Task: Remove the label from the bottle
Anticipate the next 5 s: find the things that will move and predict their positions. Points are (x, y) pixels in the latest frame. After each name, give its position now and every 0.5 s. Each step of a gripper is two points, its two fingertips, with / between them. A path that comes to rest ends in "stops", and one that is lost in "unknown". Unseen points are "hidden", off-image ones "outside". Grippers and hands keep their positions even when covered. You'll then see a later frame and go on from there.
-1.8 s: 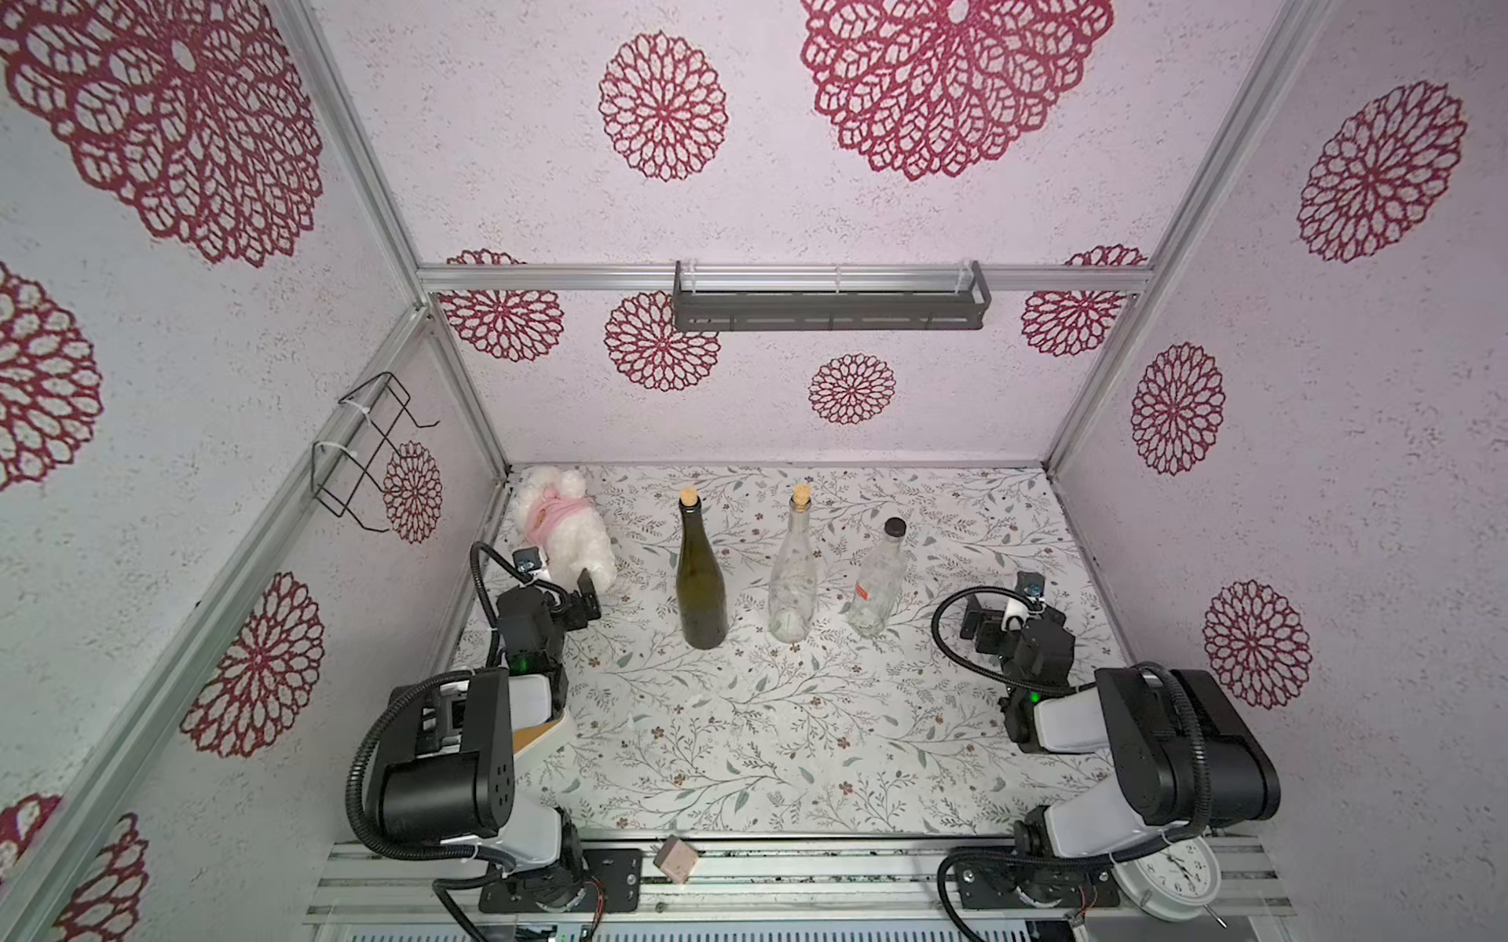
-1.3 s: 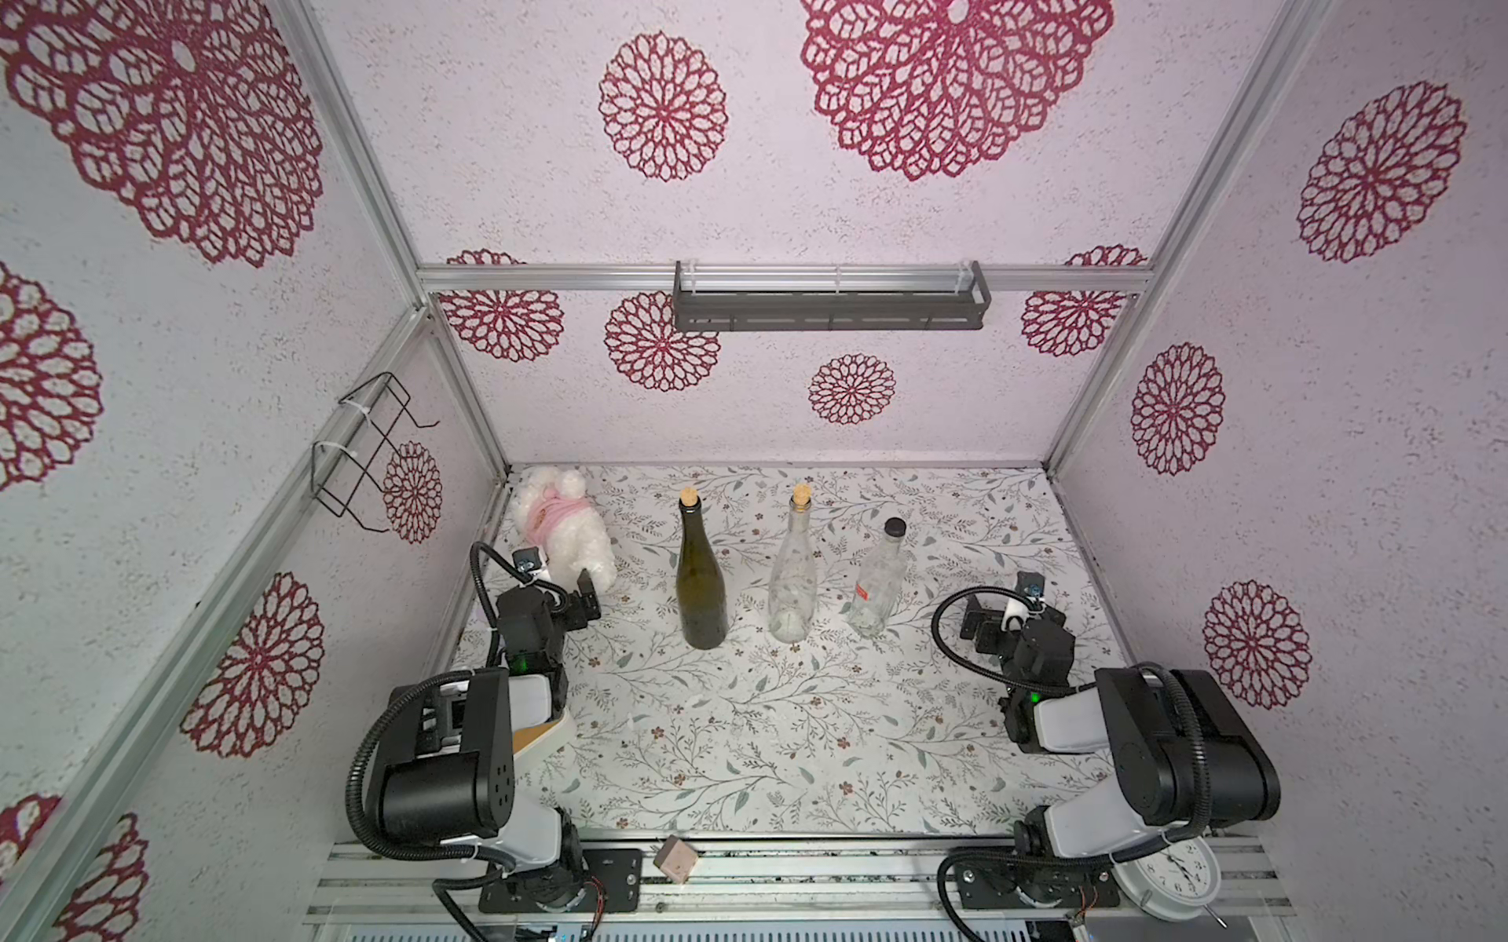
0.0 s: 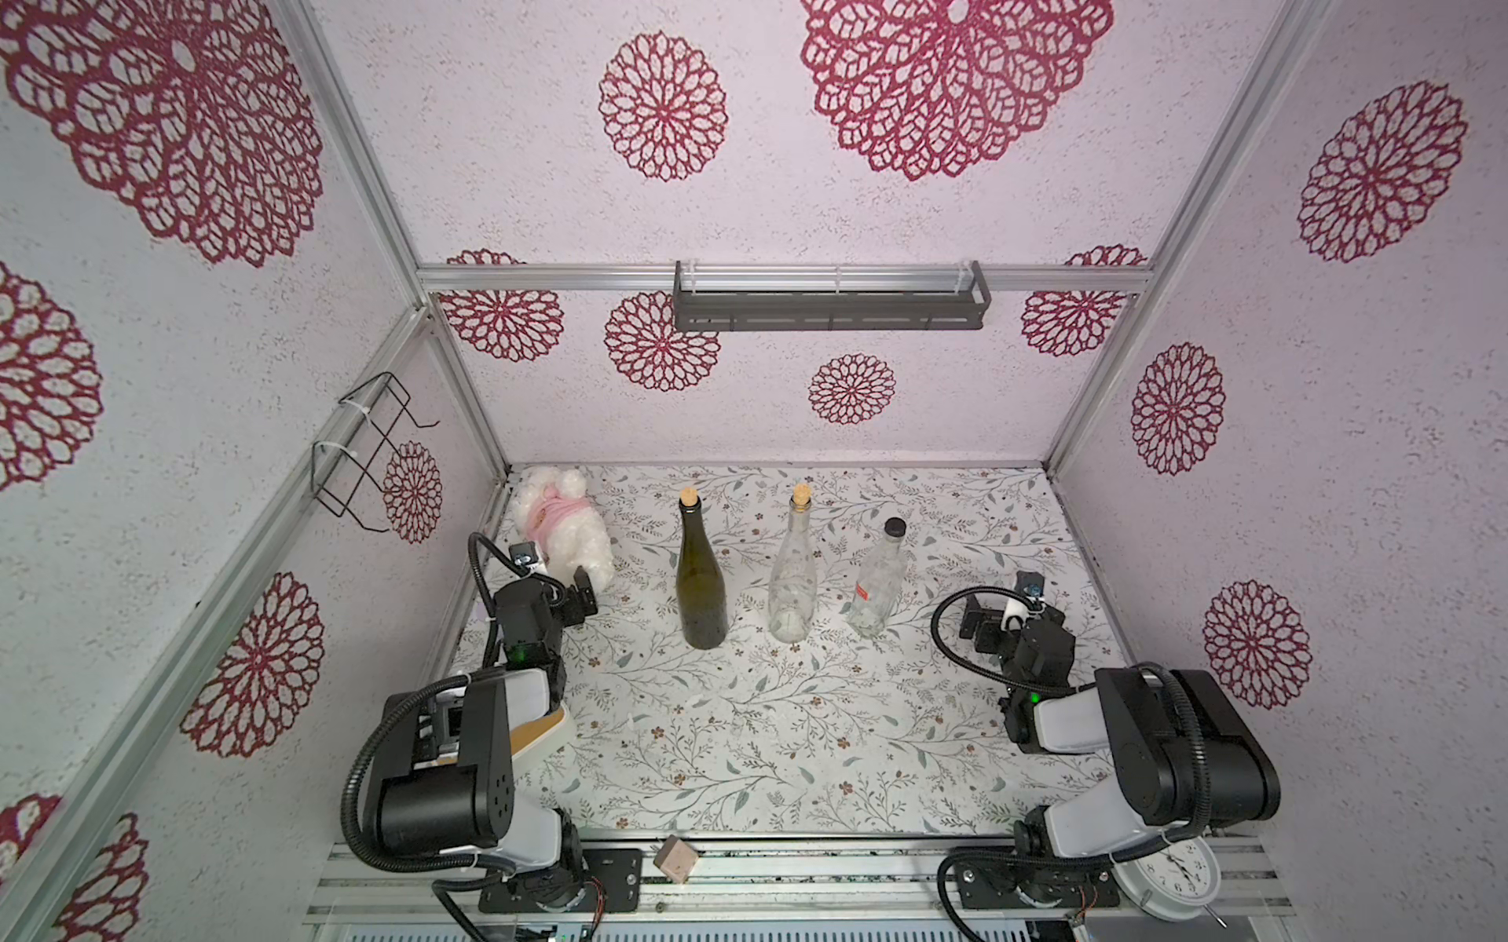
robot's left gripper: (523, 584)/(581, 571) (527, 554)/(588, 546) (554, 522)/(618, 517) (558, 527)/(617, 508) (551, 526)/(611, 506) (551, 528)/(611, 508) stops
robot's right gripper: (971, 593)/(1033, 599) (977, 593)/(1040, 601) (995, 560)/(1060, 572) (968, 577)/(1014, 574) (923, 564)/(957, 554) (891, 551)/(921, 538) (882, 547)/(909, 535) (877, 544)/(901, 533) stops

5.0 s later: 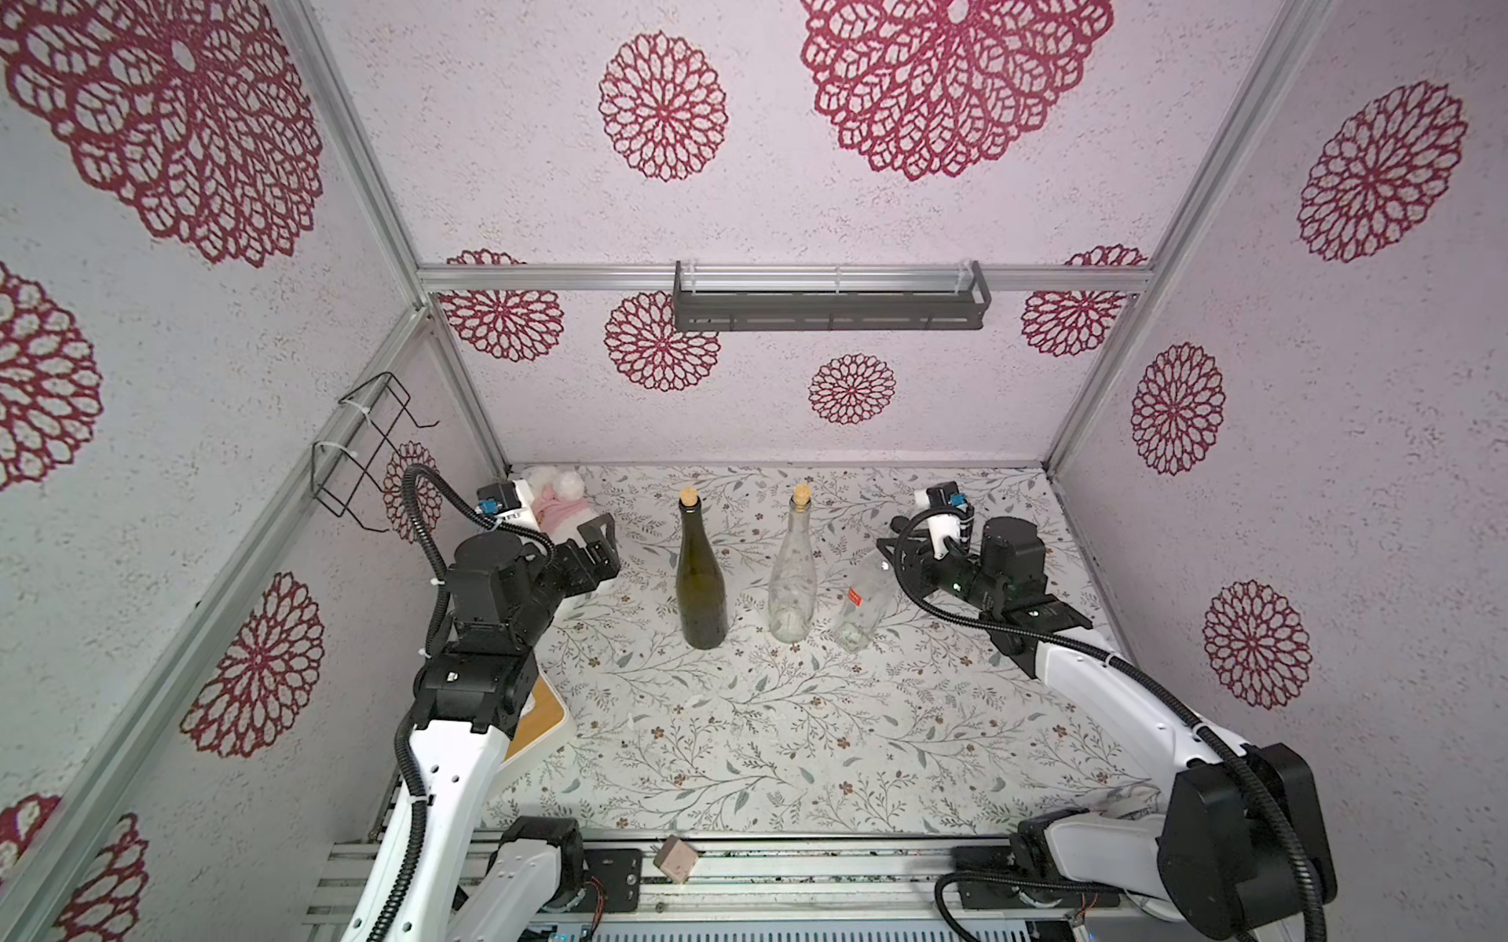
clear bottle with black cap and red label: (870, 596) (874, 601) (867, 612) (838, 636) (822, 650) stops
robot's left gripper: (550, 537)/(611, 519) (556, 538)/(615, 519) (556, 538)/(615, 518) (569, 536)/(629, 523) (581, 537)/(642, 528) (585, 540)/(646, 533) (599, 550)/(659, 546) (655, 573)/(713, 581) (754, 601)/(805, 635) (807, 586)/(858, 628) (809, 585)/(858, 623)
robot's right gripper: (880, 541)/(895, 534) (883, 548)/(898, 541) (874, 561)/(888, 553) (837, 593)/(851, 581) (812, 613)/(826, 598) (807, 620)/(820, 605) (805, 629)/(827, 605) (837, 646)/(863, 619) (891, 623)/(927, 612) (911, 610)/(953, 608) (914, 610)/(955, 608)

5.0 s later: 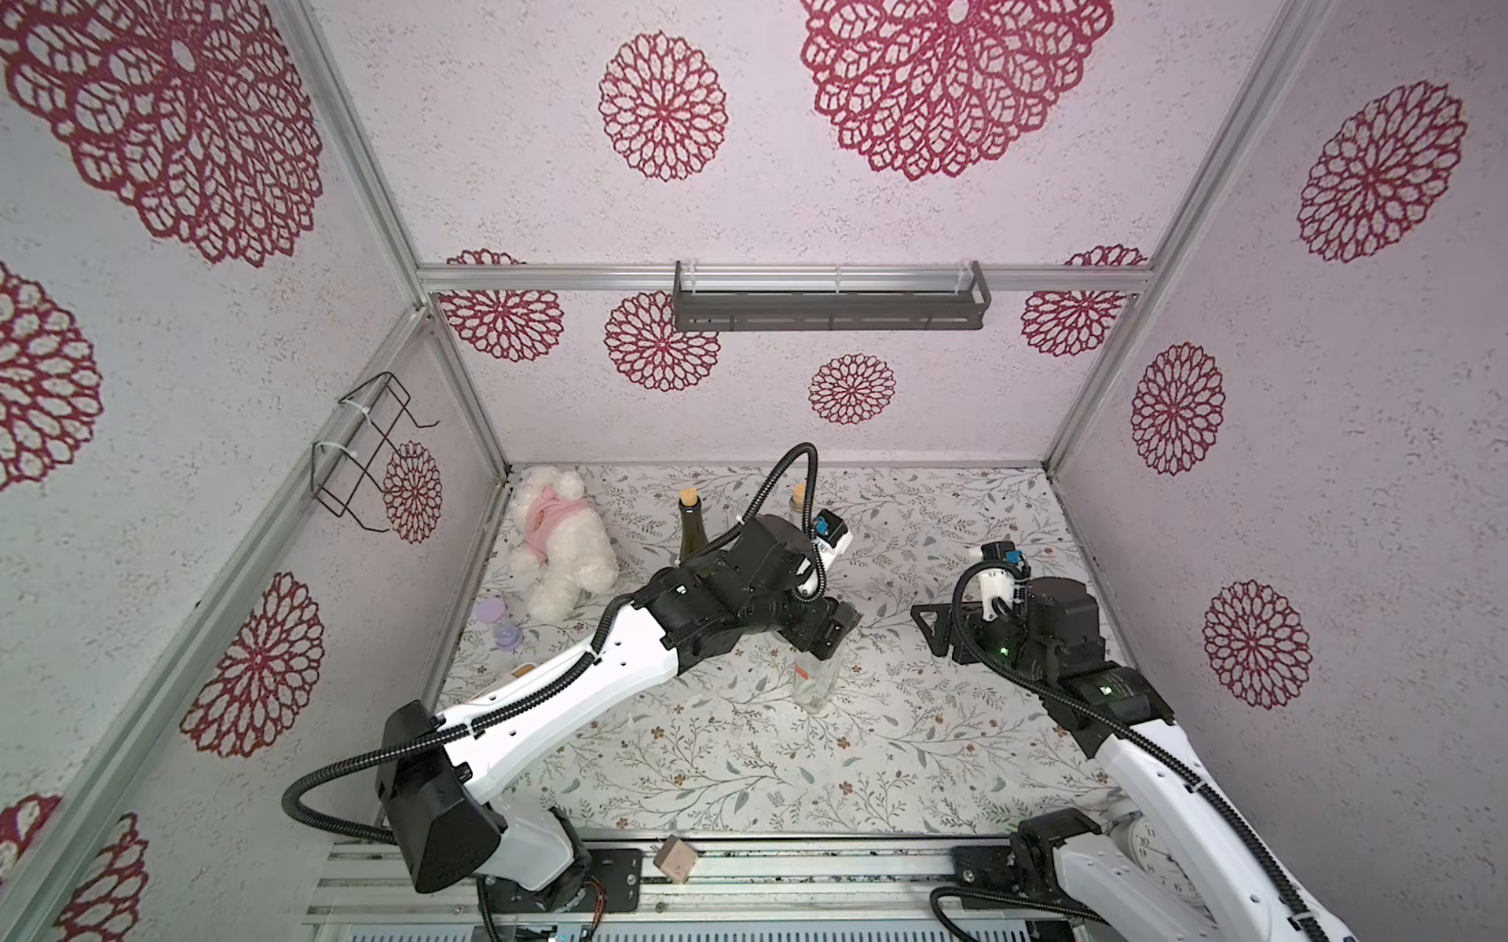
clear bottle with black cap and red label: (818, 657) (818, 657) (817, 657) (814, 653) (804, 637) (825, 628) (839, 646) stops
robot's left gripper: (808, 584)/(859, 623) (813, 601)/(847, 630) (815, 604)/(840, 625) (816, 607)/(833, 622) (806, 589)/(825, 601) (812, 575)/(835, 580) (830, 604)/(853, 609) (825, 606)/(867, 612) (817, 599)/(889, 620) (817, 592)/(879, 633) (823, 590)/(868, 636)
robot's right gripper: (914, 610)/(955, 608) (914, 615)/(956, 613) (915, 615)/(956, 613) (915, 615)/(956, 613) (915, 619)/(956, 617) (915, 604)/(956, 601) (913, 601)/(953, 597) (913, 602)/(952, 598) (918, 605)/(959, 602) (924, 627)/(973, 626) (931, 639)/(981, 641)

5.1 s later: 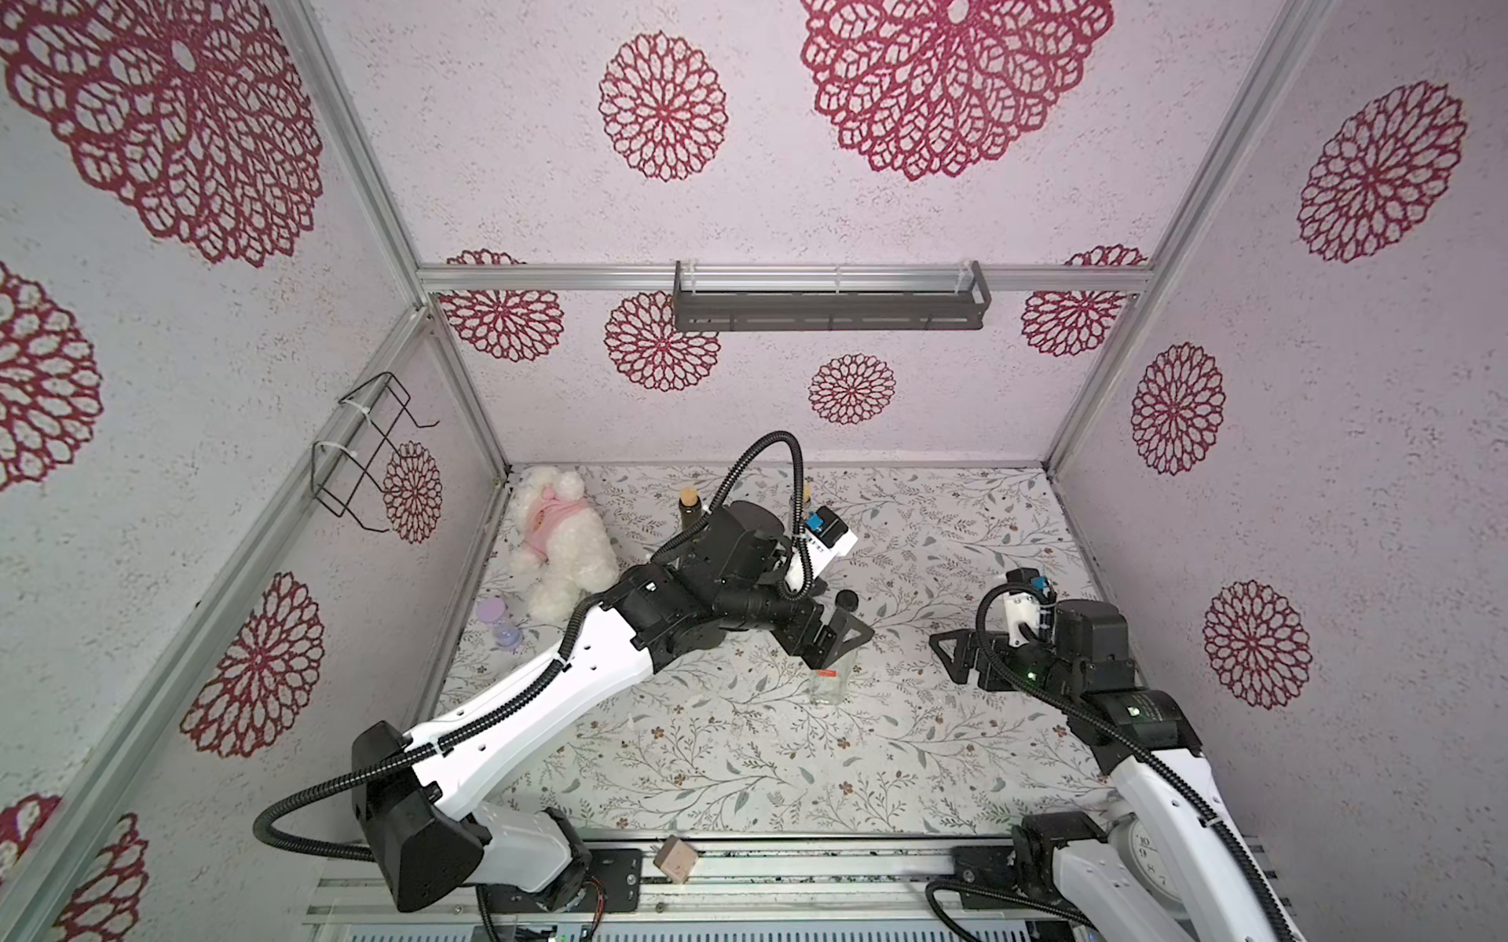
robot's left gripper: (827, 590)/(870, 635) (831, 583)/(871, 627) (837, 592)/(874, 636) (839, 600)/(872, 638) (839, 601)/(870, 635) (844, 600)/(871, 631) (846, 603)/(864, 623) (845, 598)/(858, 612) (848, 581)/(864, 596) (856, 568)/(877, 579) (856, 585)/(878, 592)

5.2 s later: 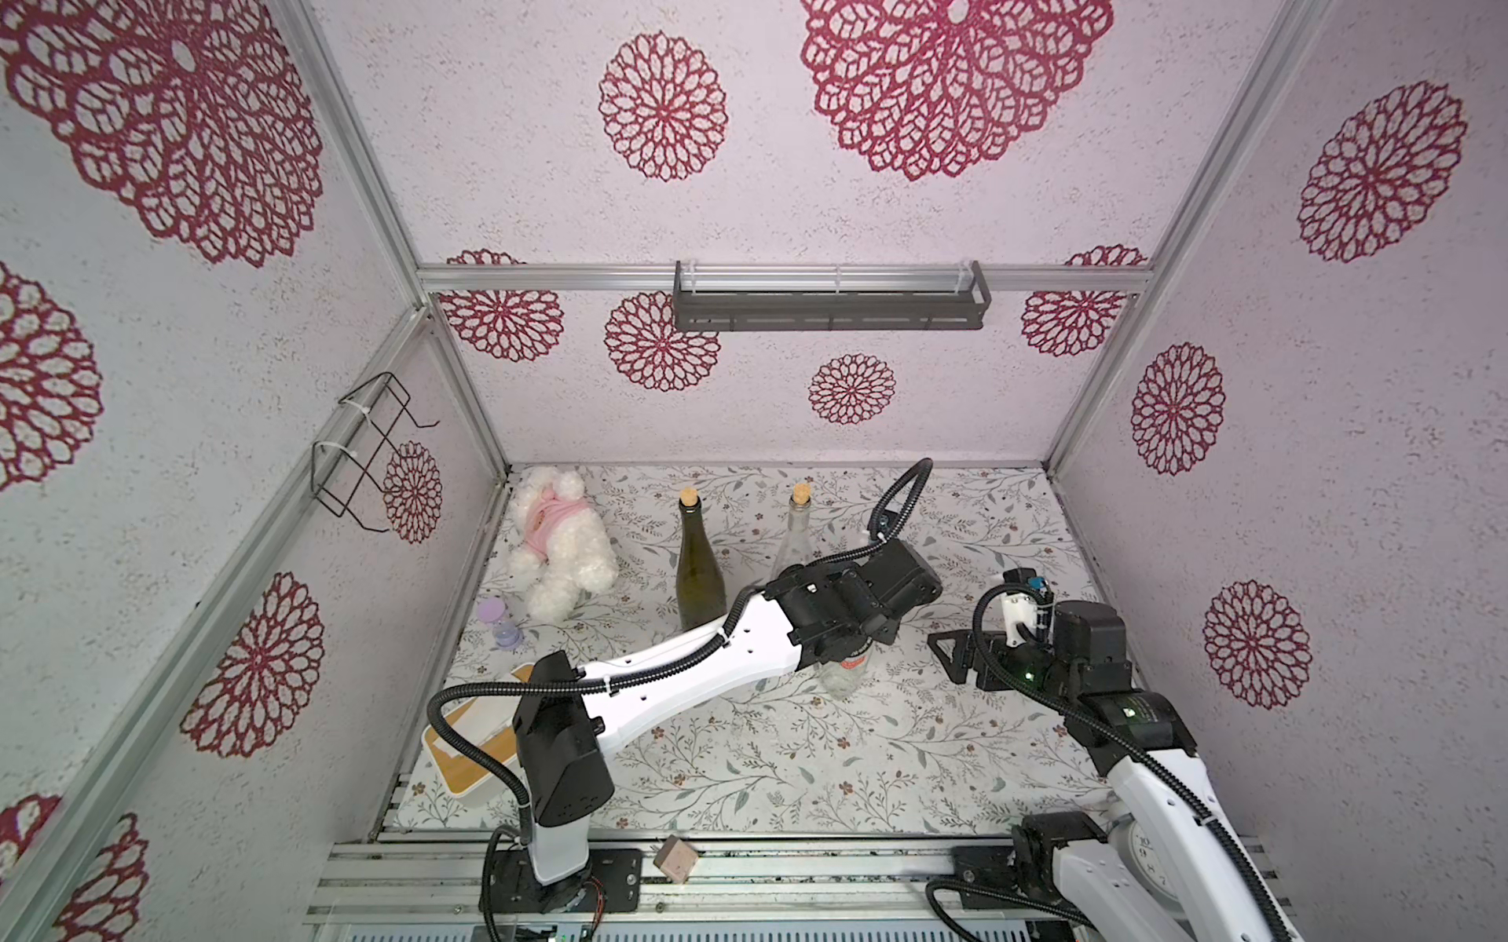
clear bottle with black cap and red label: (855, 645) (851, 648) (848, 648) (847, 648) (846, 648) (846, 648) (846, 648) (845, 647) (843, 638) (842, 618) (846, 623)
robot's left gripper: (856, 587)/(878, 594) (854, 586)/(885, 596) (846, 575)/(913, 600) (836, 569)/(893, 611) (833, 577)/(875, 625) (849, 586)/(883, 626) (852, 593)/(881, 627) (854, 598)/(872, 620) (863, 595)/(878, 611) (848, 553)/(869, 563) (850, 573)/(871, 581)
robot's right gripper: (930, 639)/(978, 639) (932, 642)/(981, 642) (934, 639)/(984, 639) (937, 637)/(988, 639) (924, 658)/(970, 659) (910, 665)/(944, 662) (911, 664)/(945, 661) (911, 664)/(946, 661) (912, 657)/(947, 654) (923, 645)/(963, 645) (924, 649)/(965, 650)

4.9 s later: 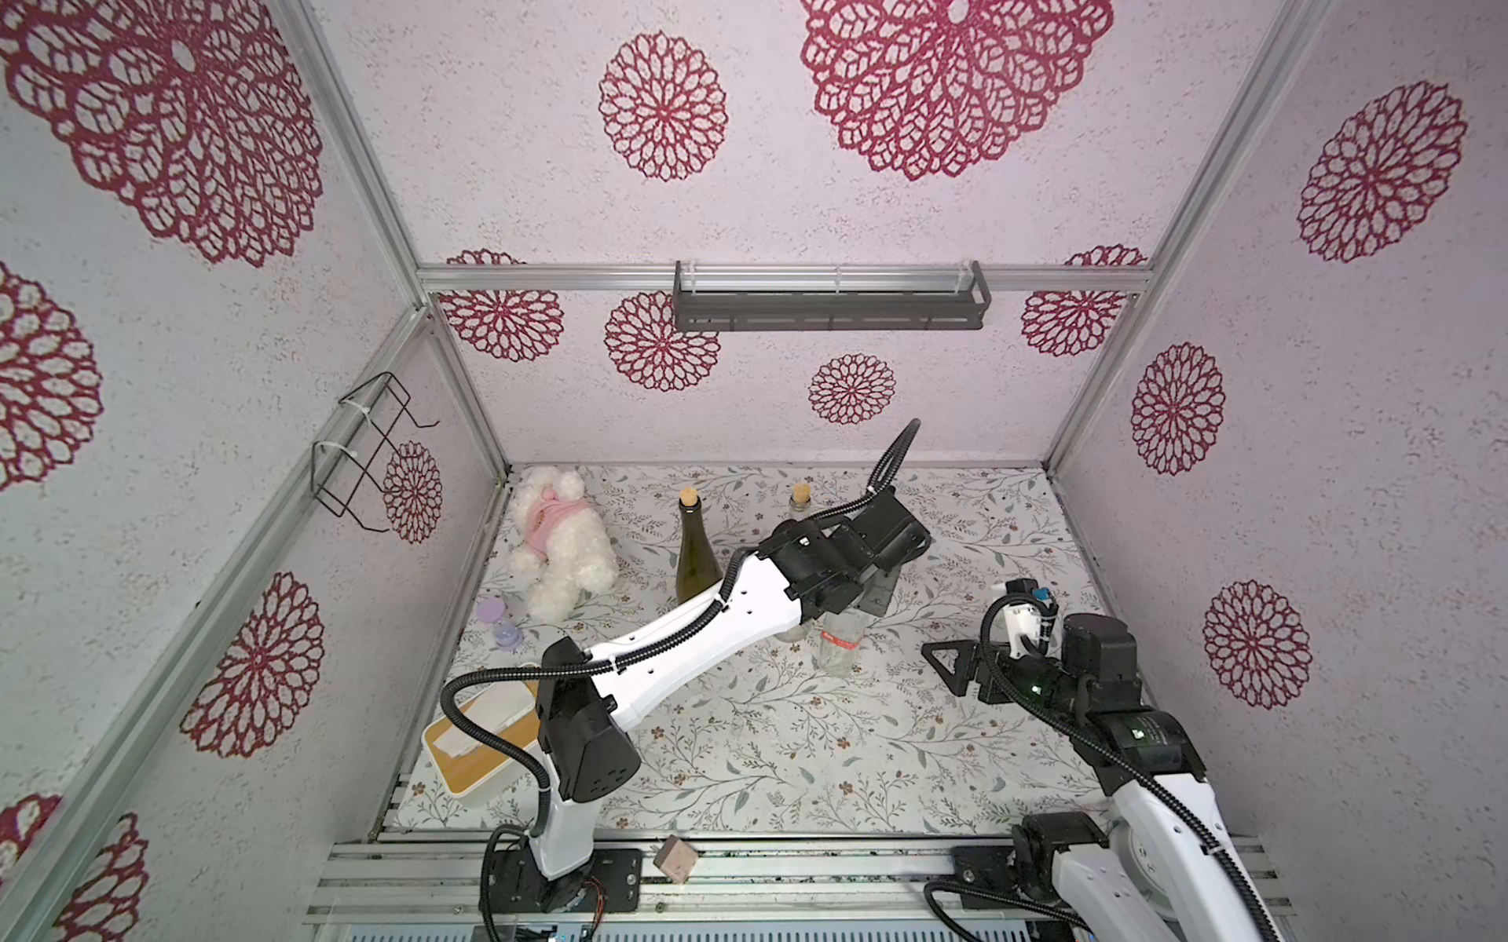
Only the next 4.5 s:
robot's left gripper: (851, 570)/(872, 578) (851, 575)/(872, 582) (842, 567)/(893, 584) (832, 563)/(891, 602) (833, 570)/(878, 611) (844, 568)/(887, 610) (848, 571)/(887, 611) (850, 570)/(882, 600) stops

